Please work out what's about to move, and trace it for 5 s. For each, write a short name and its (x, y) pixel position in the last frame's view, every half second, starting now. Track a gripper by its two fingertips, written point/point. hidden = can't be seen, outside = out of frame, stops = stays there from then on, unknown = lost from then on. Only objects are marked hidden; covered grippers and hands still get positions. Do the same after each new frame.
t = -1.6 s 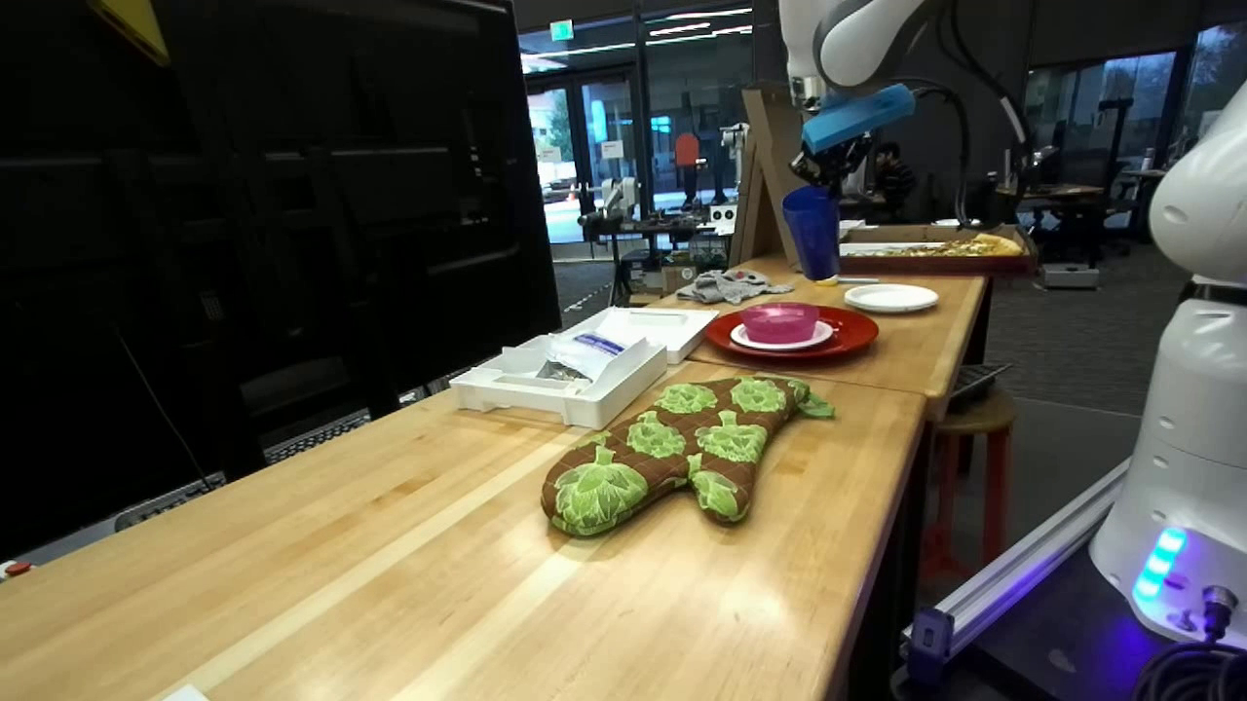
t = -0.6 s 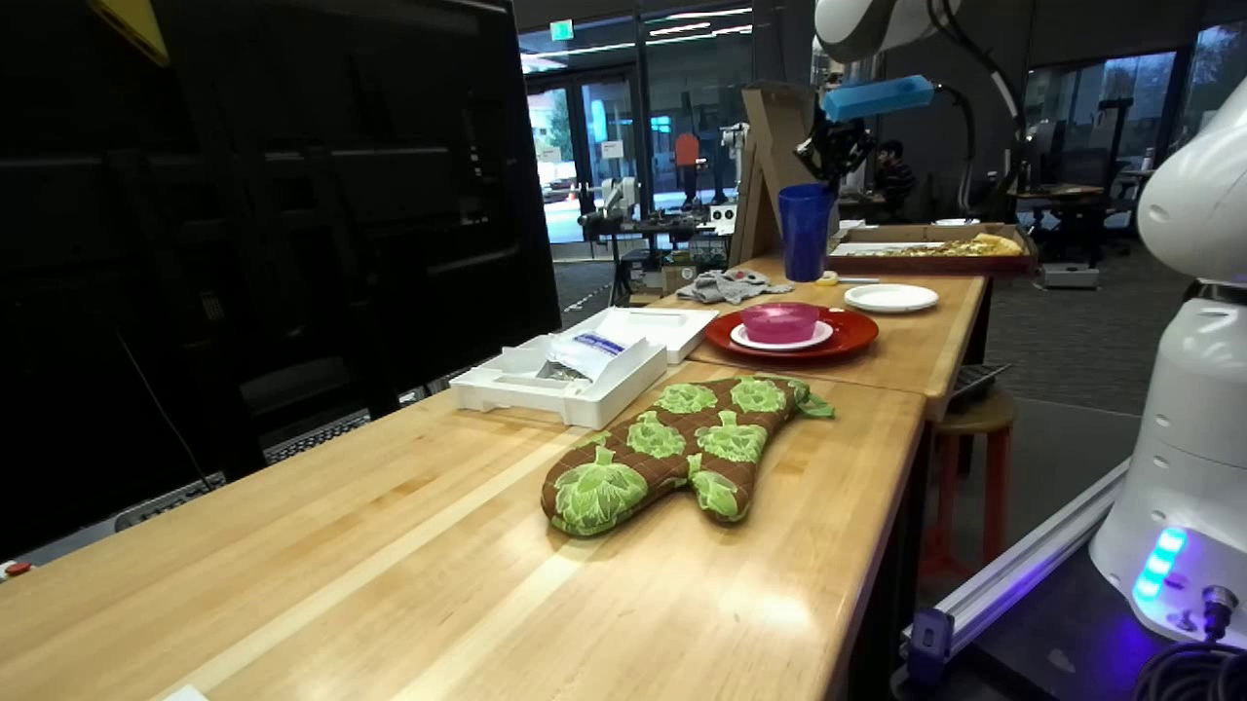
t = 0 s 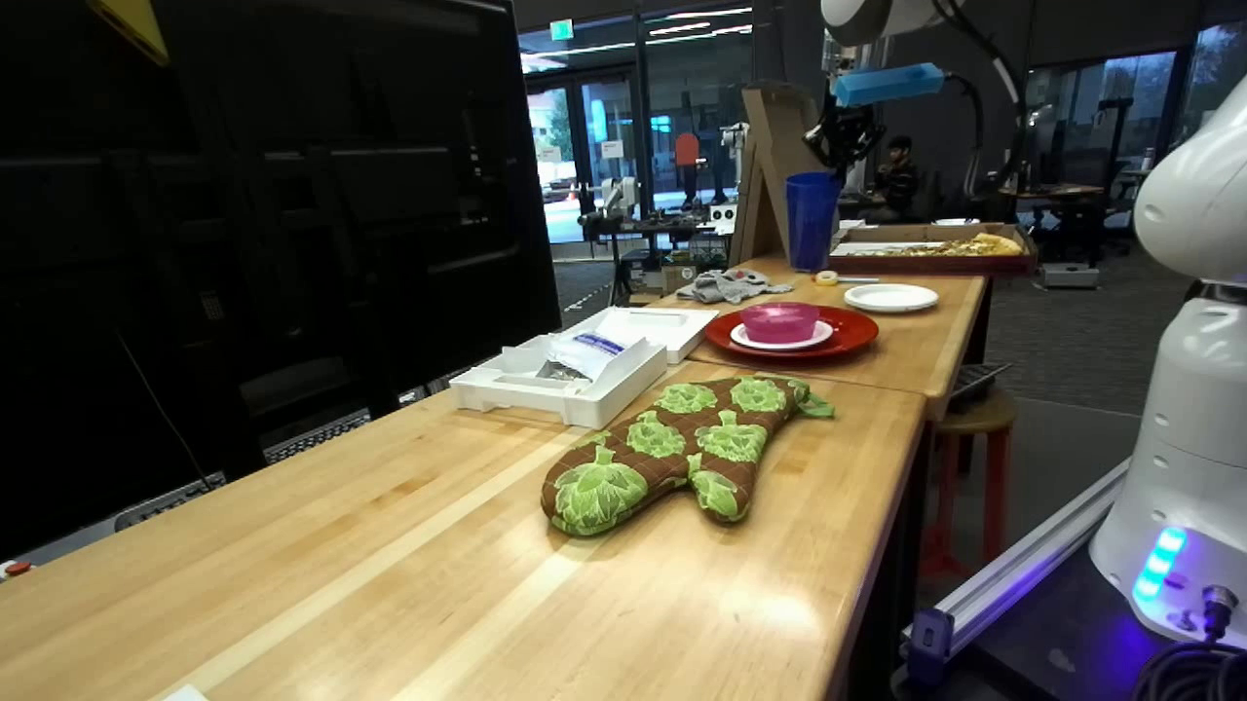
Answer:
blue plastic cup: (811, 220) (812, 223) (814, 227) (814, 231) (812, 235) (808, 241) (804, 250) (801, 257) stops
gripper: (838, 190)/(836, 190) (840, 192)/(838, 192) (840, 197)/(838, 197) (840, 201)/(838, 202) (838, 207)/(836, 207) (833, 214)/(831, 215) (830, 223)/(828, 223) (827, 230)/(825, 230) stops

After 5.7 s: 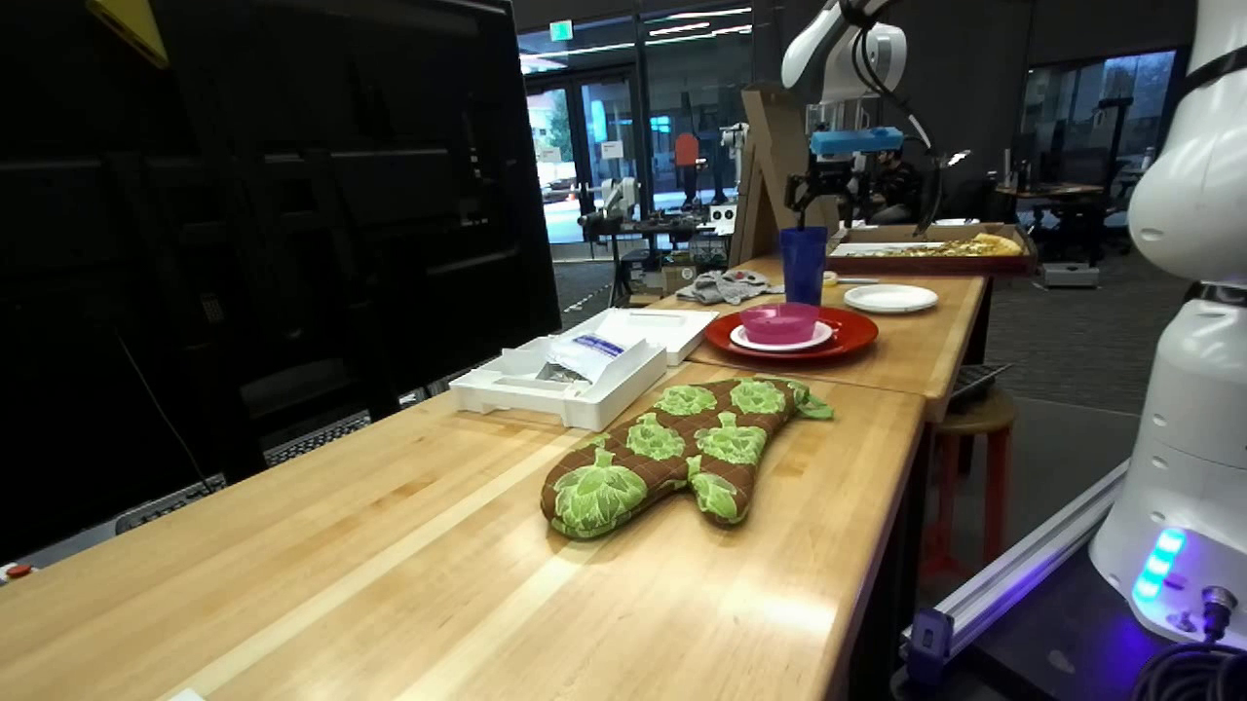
gripper: (846, 229)/(804, 232) (847, 217)/(804, 220) (850, 206)/(807, 209) (850, 203)/(804, 208) (852, 205)/(804, 211) (851, 210)/(804, 218) (849, 218)/(803, 230) (850, 227)/(804, 240) (847, 236)/(802, 251) stops

